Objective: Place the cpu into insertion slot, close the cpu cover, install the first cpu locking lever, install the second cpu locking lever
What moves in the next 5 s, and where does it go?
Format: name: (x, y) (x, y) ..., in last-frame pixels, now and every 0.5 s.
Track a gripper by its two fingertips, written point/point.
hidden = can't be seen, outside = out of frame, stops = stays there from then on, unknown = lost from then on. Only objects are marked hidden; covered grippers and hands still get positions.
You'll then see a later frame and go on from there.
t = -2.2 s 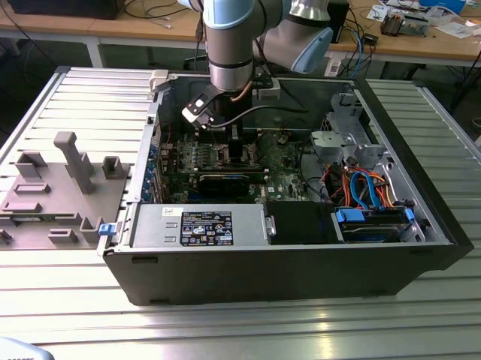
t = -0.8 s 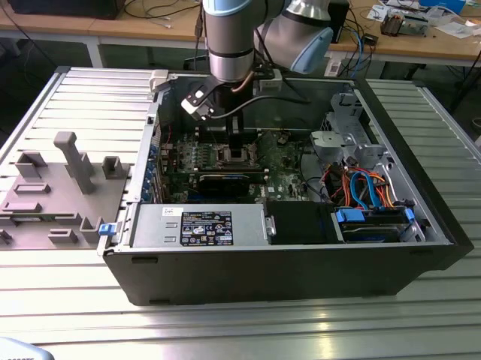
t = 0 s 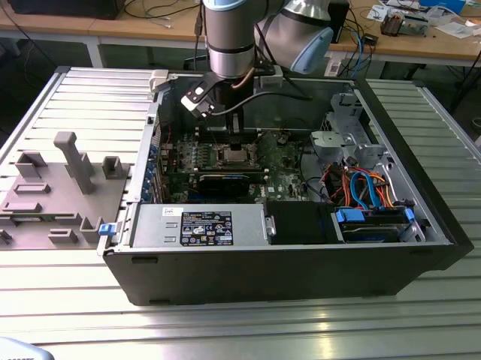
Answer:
gripper: (235, 149)/(235, 149) (236, 148)/(236, 148) (236, 148)/(236, 148) (236, 148)/(236, 148) (236, 147)/(236, 147) (236, 147)/(236, 147) (236, 146)/(236, 146) (236, 145)/(236, 145) (236, 144)/(236, 144) (236, 142)/(236, 142) (237, 140)/(237, 139)

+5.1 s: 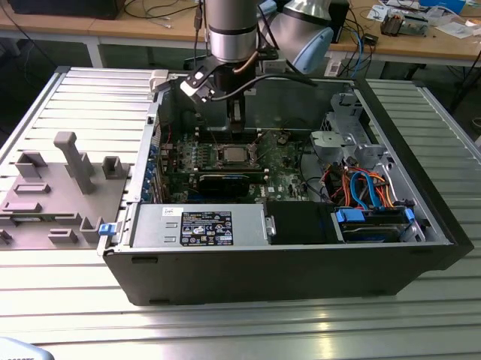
gripper: (237, 139)/(237, 139) (237, 139)/(237, 139) (237, 138)/(237, 138) (237, 137)/(237, 137) (237, 136)/(237, 136) (237, 135)/(237, 135) (231, 135)/(231, 135) (231, 131)/(231, 131) (231, 127)/(231, 127) stops

